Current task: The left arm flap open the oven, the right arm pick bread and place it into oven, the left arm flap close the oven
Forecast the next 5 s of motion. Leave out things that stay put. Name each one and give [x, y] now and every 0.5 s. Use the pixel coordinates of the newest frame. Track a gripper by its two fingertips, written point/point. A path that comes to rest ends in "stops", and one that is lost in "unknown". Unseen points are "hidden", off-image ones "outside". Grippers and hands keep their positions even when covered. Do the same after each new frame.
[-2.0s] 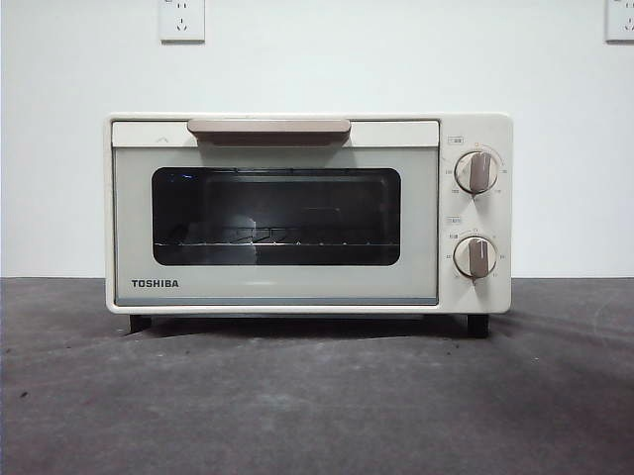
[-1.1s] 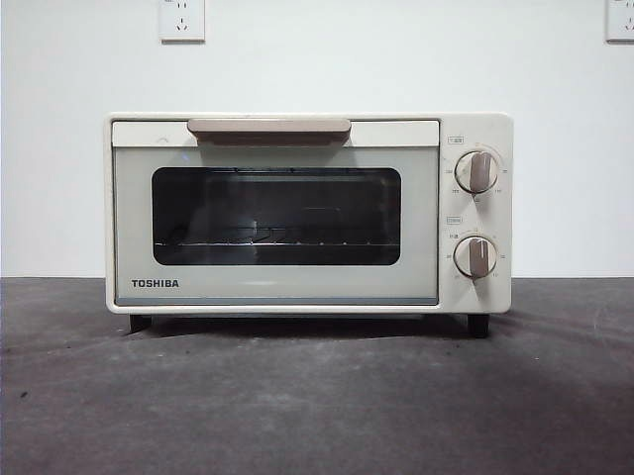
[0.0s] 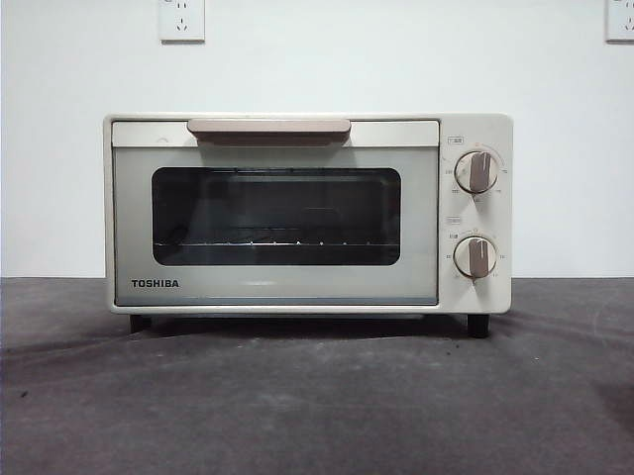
golden bread: hidden hidden hidden hidden hidden hidden hidden [632, 294] [630, 147] hidden hidden
left gripper: outside outside outside outside outside outside outside outside [109, 3]/[115, 0] [178, 21]/[185, 13] [251, 105]/[259, 98]
right gripper: outside outside outside outside outside [617, 313]/[626, 317] [625, 357]/[632, 363] outside outside outside outside

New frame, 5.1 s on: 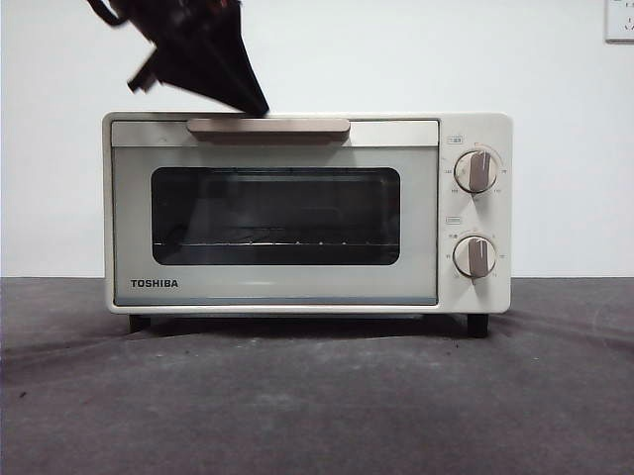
cream oven door with glass window: [275, 213] [275, 213] [274, 212] [272, 213] [268, 220] [262, 240] [260, 253] [260, 329] stops
golden bread: hidden hidden hidden hidden hidden hidden hidden hidden hidden [548, 11] [362, 103]
left gripper: [260, 117]/[267, 110] [265, 121]/[272, 116] [269, 123]/[277, 117] [269, 132]/[277, 126] [250, 155]/[259, 147] [221, 214]/[232, 206] [216, 244]/[228, 237] [194, 302]/[206, 293] [168, 91]/[180, 81] outside outside

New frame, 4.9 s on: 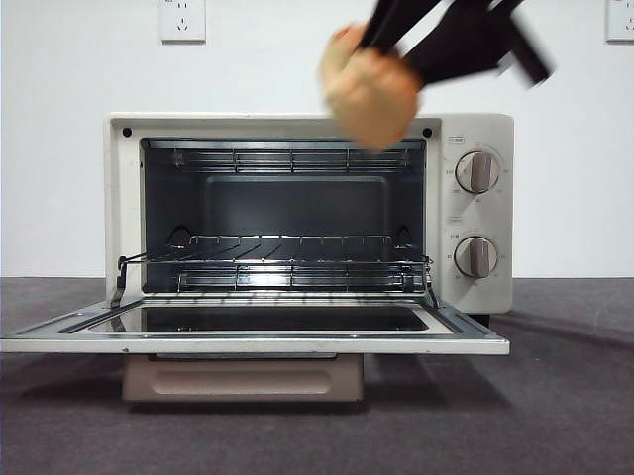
cream oven door with glass window: [260, 332] [260, 332] [260, 332] [260, 332] [260, 332] [260, 332] [260, 332] [260, 331] [261, 319] [265, 257] [277, 214]
golden bread: [369, 88] [326, 181] [326, 210] [340, 226] [341, 227] [341, 227] [341, 227] [341, 227] [341, 224] [342, 214] [341, 219]
left gripper: outside outside outside outside outside [72, 108]/[80, 100] outside outside [12, 368]/[17, 362] [66, 285]/[73, 276] [138, 150]/[141, 144]
right gripper: [361, 49]/[388, 85] [316, 164]/[347, 180] [310, 188]/[350, 209] [303, 181]/[364, 219] [428, 47]/[435, 48] outside outside outside outside outside outside

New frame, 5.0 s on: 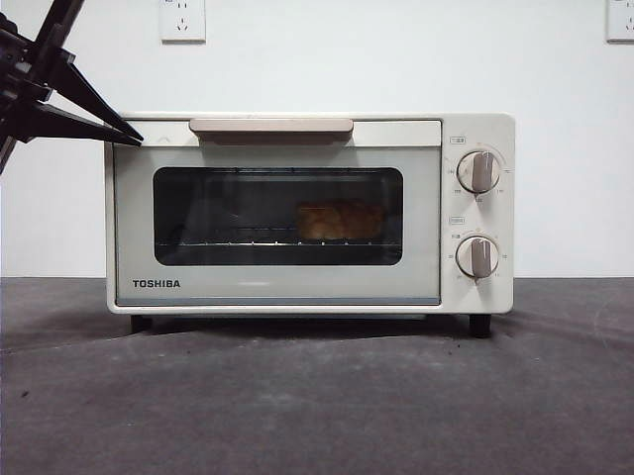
left gripper: [141, 144]/[144, 139] [141, 72]/[145, 67] outside outside outside outside outside outside outside outside outside

